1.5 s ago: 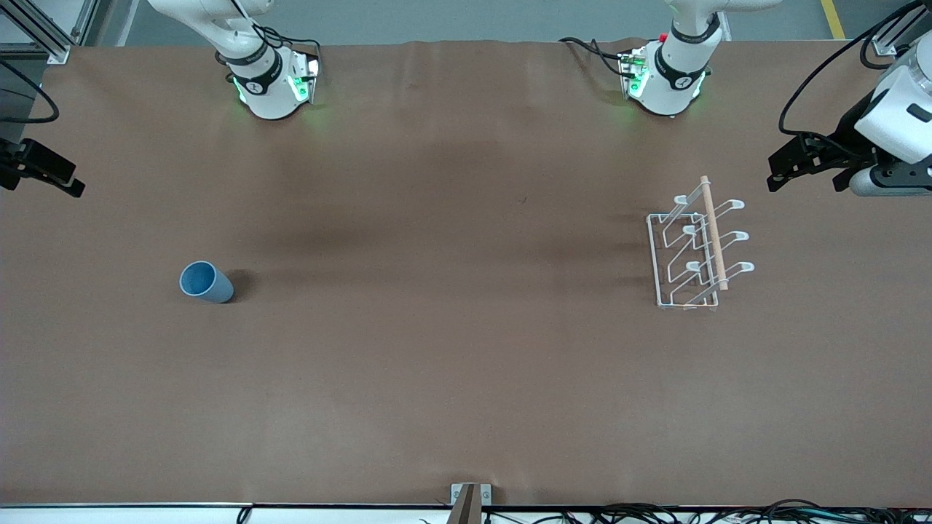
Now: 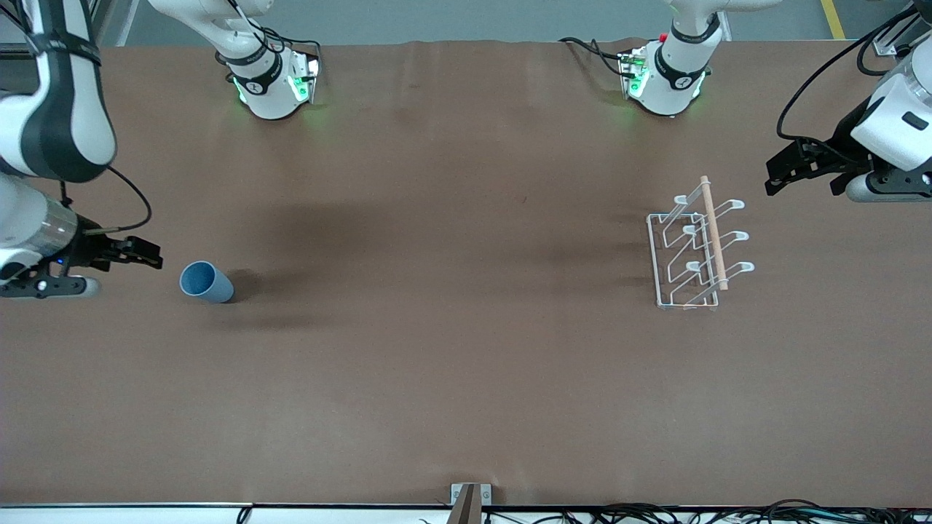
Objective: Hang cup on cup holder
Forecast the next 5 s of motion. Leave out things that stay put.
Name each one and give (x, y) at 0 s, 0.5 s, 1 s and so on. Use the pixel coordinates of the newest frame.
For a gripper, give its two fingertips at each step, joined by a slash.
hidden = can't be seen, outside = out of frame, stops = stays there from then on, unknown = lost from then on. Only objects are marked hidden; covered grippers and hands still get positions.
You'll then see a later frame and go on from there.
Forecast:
blue cup: (207, 282) (207, 282) (207, 282) (207, 282) (206, 283) (214, 269) (279, 246) (358, 221) (438, 196) (463, 188) (463, 188)
robot's left gripper: (770, 191)/(830, 191) (769, 191)/(829, 191) (769, 192)/(829, 191) (768, 192)/(828, 191) (767, 192)/(827, 192) (766, 195)/(825, 194) (760, 190)/(820, 199) (719, 172)/(769, 207) (593, 133)/(626, 180) (511, 141)/(531, 189) (477, 154)/(495, 201)
robot's right gripper: (110, 267)/(158, 264) (149, 281)/(191, 276) (161, 288)/(201, 283) (176, 289)/(201, 286) (187, 289)/(189, 288) (184, 276)/(186, 275) (272, 241)/(273, 240) (366, 212)/(367, 211) (439, 191)/(440, 190) (455, 187)/(455, 187) (454, 187)/(455, 187)

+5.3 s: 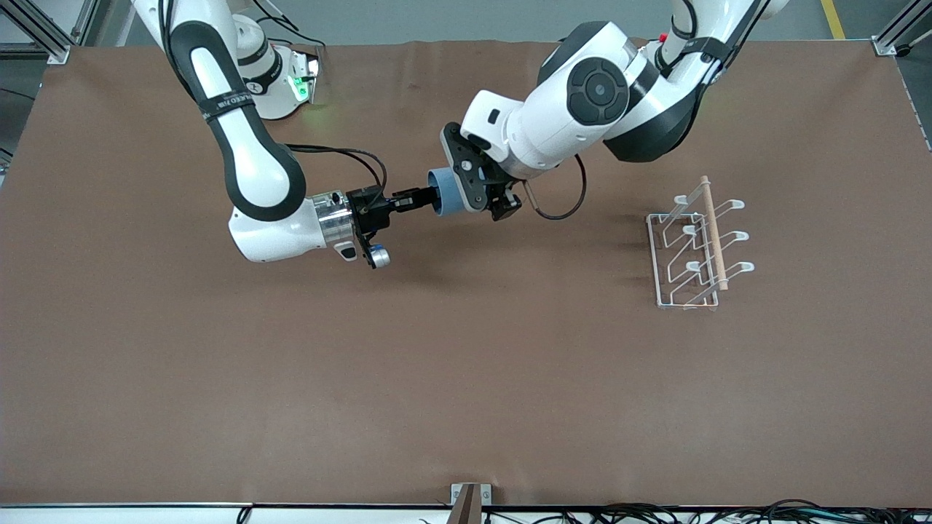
blue cup: (463, 188) (475, 192) (486, 195) (498, 199) (580, 203) (655, 211) (693, 241) (714, 260) (705, 262) (695, 265) (684, 270)
robot's left gripper: (464, 159)/(481, 206) (454, 169)/(468, 207) (454, 169)/(467, 207) (492, 180)/(504, 216) (589, 192)/(600, 227) (657, 197)/(663, 232) (709, 229)/(713, 264) (726, 244)/(729, 278) (721, 243)/(724, 278) (714, 246)/(716, 280) (709, 243)/(713, 281)
robot's right gripper: (454, 187)/(455, 187) (454, 187)/(455, 187) (453, 188)/(455, 187) (422, 206)/(432, 209) (310, 245)/(330, 248) (194, 261)/(228, 267) (116, 254)/(162, 264) (35, 199)/(87, 209) (15, 184)/(72, 192) stops

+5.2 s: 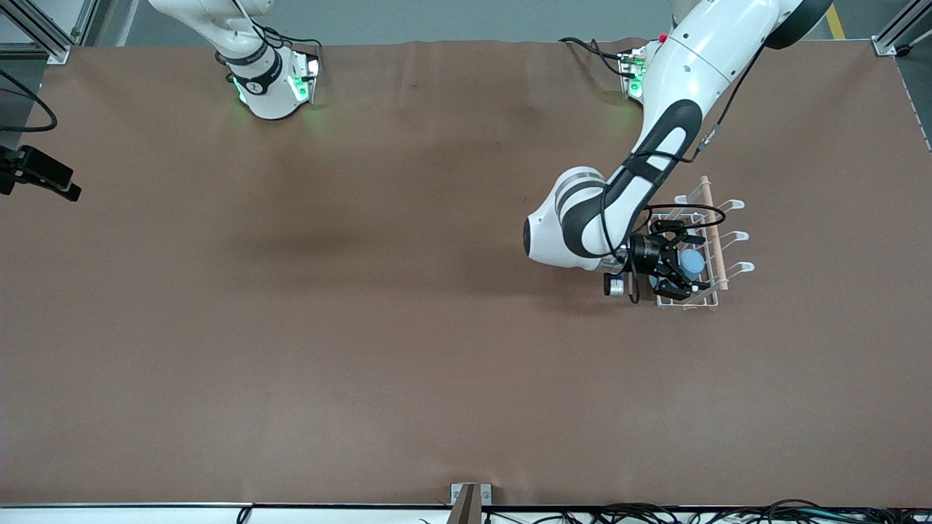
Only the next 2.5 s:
robot's left gripper: (705, 243)/(710, 285) (711, 234)/(740, 272) (695, 224)/(750, 245) (751, 210)/(820, 223) (801, 161)/(873, 169) (800, 159)/(867, 160)

